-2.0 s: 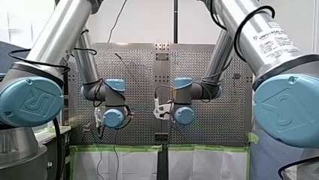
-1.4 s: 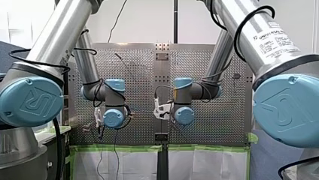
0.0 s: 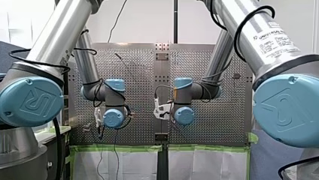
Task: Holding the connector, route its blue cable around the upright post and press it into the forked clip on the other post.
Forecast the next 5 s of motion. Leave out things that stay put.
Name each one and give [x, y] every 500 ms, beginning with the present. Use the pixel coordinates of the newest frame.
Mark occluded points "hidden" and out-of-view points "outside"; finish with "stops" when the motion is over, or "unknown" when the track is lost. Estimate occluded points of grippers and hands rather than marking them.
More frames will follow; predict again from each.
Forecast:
robot's right gripper: [171, 106] [171, 106] [171, 106] [171, 106] [171, 106] [171, 106] [171, 106] [170, 107] [168, 115] stops

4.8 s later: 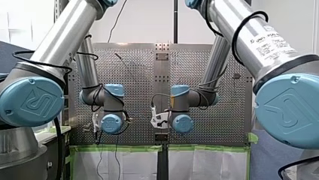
blue cable with connector: [116, 148] [116, 149] [111, 138] [108, 127] [107, 116] [106, 107] [103, 99] [103, 98] [104, 100] [101, 103] [100, 106]
robot's left gripper: [124, 115] [123, 115] [113, 102] [110, 87] [109, 68] [103, 58] [101, 44] [105, 39] [103, 48] [100, 51] [106, 62]
robot's right gripper: [168, 115] [163, 117] [165, 94] [164, 76] [157, 69] [155, 62] [153, 53] [154, 48] [157, 52] [159, 55] [160, 60]

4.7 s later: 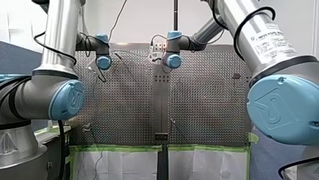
blue cable with connector: [99, 104] [101, 107] [103, 110] [106, 113] [107, 112] [109, 107] [115, 103] [119, 106] [123, 108] [126, 108] [130, 108]
robot's left gripper: [102, 56] [108, 65] [110, 65] [111, 68] stops
robot's right gripper: [160, 56] [160, 63] [160, 74] [159, 82] [161, 92] [165, 114] [174, 133] [187, 145] [192, 152] [196, 157] [196, 157]

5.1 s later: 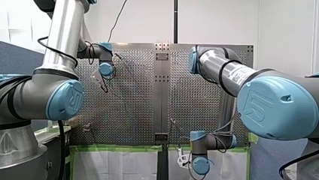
robot's left gripper: [109, 69] [109, 69] [109, 70] [107, 67] [99, 67] [96, 53] [94, 36] [97, 33] [105, 45] stops
robot's right gripper: [196, 156] [200, 144] [204, 132] [205, 130] [206, 130] [205, 130] [205, 131] [203, 131] stops

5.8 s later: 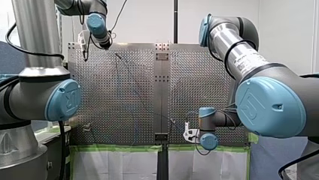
robot's left gripper: [106, 45] [106, 45] [112, 43] [120, 46] [125, 52] [120, 52] [118, 54] [121, 56] [123, 56] [126, 58] [128, 51]

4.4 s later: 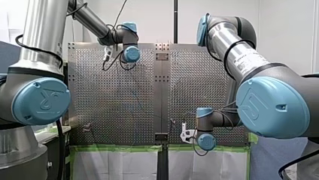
blue cable with connector: [132, 104] [132, 104] [132, 104] [131, 104] [131, 104] [131, 104] [131, 106] [132, 108] [134, 111] [136, 114] [138, 118]
robot's left gripper: [124, 58] [128, 53] [129, 47] [131, 53] [129, 49] [128, 53] [129, 59] [131, 68] [131, 75] [132, 84] [136, 97]

